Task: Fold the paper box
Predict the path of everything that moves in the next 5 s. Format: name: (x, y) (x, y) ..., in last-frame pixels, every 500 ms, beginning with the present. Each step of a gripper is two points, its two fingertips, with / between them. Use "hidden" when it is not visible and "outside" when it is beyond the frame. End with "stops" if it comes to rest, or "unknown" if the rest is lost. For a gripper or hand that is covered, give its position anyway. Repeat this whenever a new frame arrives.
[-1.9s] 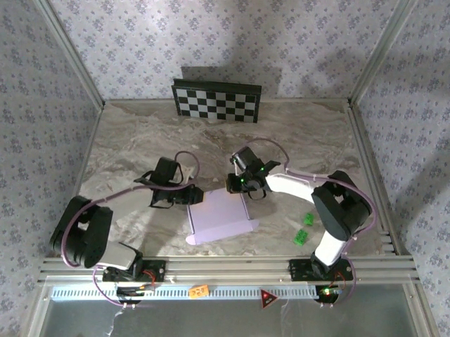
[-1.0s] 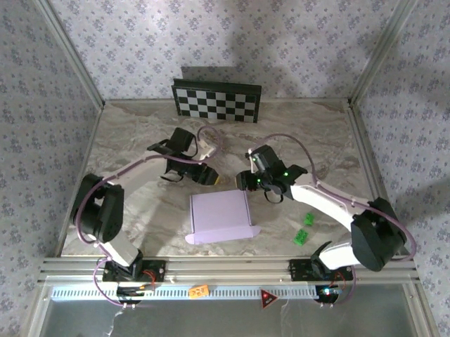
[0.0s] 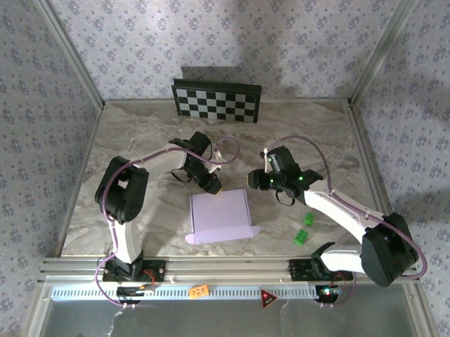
lavender paper box: (221, 218) (221, 217) (221, 217) (221, 217) (221, 217) (221, 216) (220, 213) (221, 209) (221, 206) (222, 202) (223, 198)
robot's left gripper: (216, 189)/(219, 192) (216, 191)/(218, 193) (216, 190)/(219, 193) (216, 190)/(219, 193) (217, 189)/(219, 191) (217, 189)/(218, 191) (216, 188)/(218, 189) (217, 186)/(218, 187) (215, 188)/(217, 189) (214, 190)/(215, 192) (207, 172)/(212, 174)
robot's right gripper: (250, 179)/(261, 178) (251, 180)/(260, 179) (250, 180)/(260, 179) (250, 180)/(259, 179) (249, 179)/(259, 179) (229, 198)/(239, 187) (228, 236)/(228, 214) (225, 225)/(223, 202) (226, 217)/(223, 198) (228, 203)/(226, 189) (229, 196)/(227, 186)

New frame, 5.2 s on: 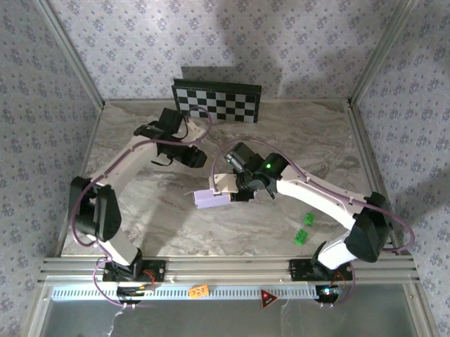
robot's left gripper: (199, 160)/(205, 163) (184, 166)/(193, 168) (179, 172)/(191, 174) (180, 185)/(194, 184) (188, 186)/(201, 187) (191, 186)/(199, 186) (193, 187)/(198, 187) (194, 186)/(198, 187) (190, 169)/(201, 174) (213, 167)/(222, 187) (221, 180)/(224, 196)
robot's right gripper: (231, 195)/(230, 186) (233, 197)/(234, 183) (232, 178)/(239, 162) (258, 177)/(275, 173) (256, 182)/(272, 181) (255, 182)/(267, 181) (255, 182)/(265, 181) (255, 182)/(264, 181) (256, 177)/(269, 176) (264, 175)/(278, 174) (266, 175)/(280, 174)

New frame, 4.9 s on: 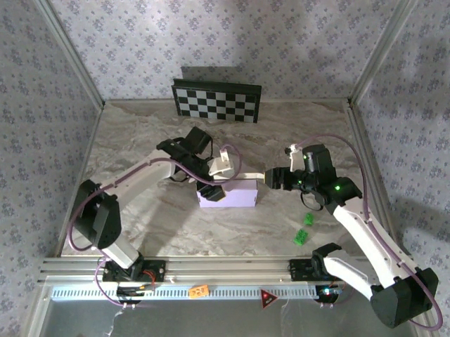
robot's right gripper: (266, 176)/(280, 174) (266, 175)/(280, 174) (267, 175)/(281, 174) (268, 174)/(282, 173) (268, 174)/(282, 173) (256, 182)/(267, 176) (252, 186)/(260, 179) (251, 192)/(256, 187) (252, 188)/(255, 186) stops

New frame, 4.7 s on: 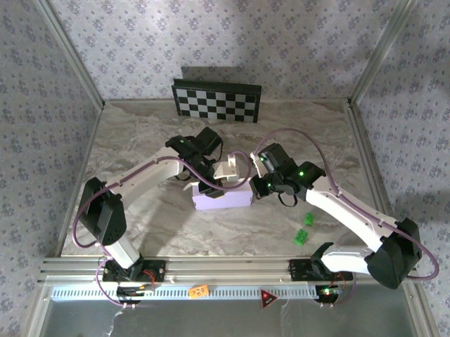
robot's left gripper: (220, 185)/(221, 194) (220, 185)/(221, 193) (219, 184)/(221, 192) (218, 176)/(221, 192) (184, 161)/(198, 172) (175, 191)/(187, 193) (179, 198)/(189, 200) (187, 198)/(190, 198) (189, 195)/(190, 195) (190, 192)/(190, 192) (190, 188)/(190, 188)

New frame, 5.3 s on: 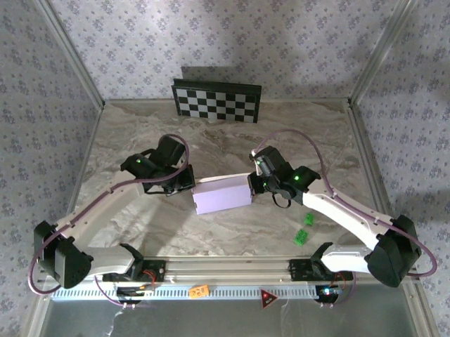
robot's left gripper: (191, 185)/(192, 185) (192, 183)/(192, 183) (192, 182)/(193, 182) (191, 183)/(192, 183) (189, 188)/(189, 188) (188, 190)/(189, 190) (182, 196)/(189, 194) (191, 179)/(195, 178) (196, 189)/(199, 188) (196, 192)/(198, 192) (195, 192)/(197, 192)
robot's right gripper: (250, 181)/(252, 181) (251, 181)/(252, 180) (251, 181)/(253, 181) (251, 182)/(252, 182) (249, 183)/(251, 183) (249, 183)/(250, 183) (248, 184)/(249, 183) (247, 184)/(249, 184) (245, 186)/(251, 185) (241, 179)/(247, 177) (234, 184)/(238, 184)

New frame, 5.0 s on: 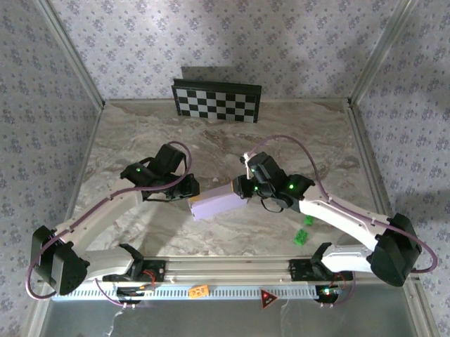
lavender paper box: (219, 201) (218, 201) (219, 201) (219, 199) (219, 198) (219, 198) (219, 198) (220, 197) (221, 196) (222, 195) (222, 187)
robot's left gripper: (195, 192)/(198, 192) (194, 186)/(196, 185) (194, 200)/(195, 200) (193, 200)/(195, 199) (192, 197)/(192, 196) (193, 204)/(193, 204) (193, 203)/(193, 203) (191, 198)/(194, 197) (185, 196)/(199, 190) (189, 196)/(200, 191) (192, 176)/(204, 171)
robot's right gripper: (234, 185)/(238, 184) (233, 182)/(237, 181) (234, 183)/(238, 182) (242, 184)/(245, 183) (241, 181)/(244, 181) (242, 181)/(245, 181) (234, 184)/(237, 184) (235, 179)/(241, 179) (243, 175)/(259, 175) (237, 179)/(250, 180) (239, 168)/(252, 169)

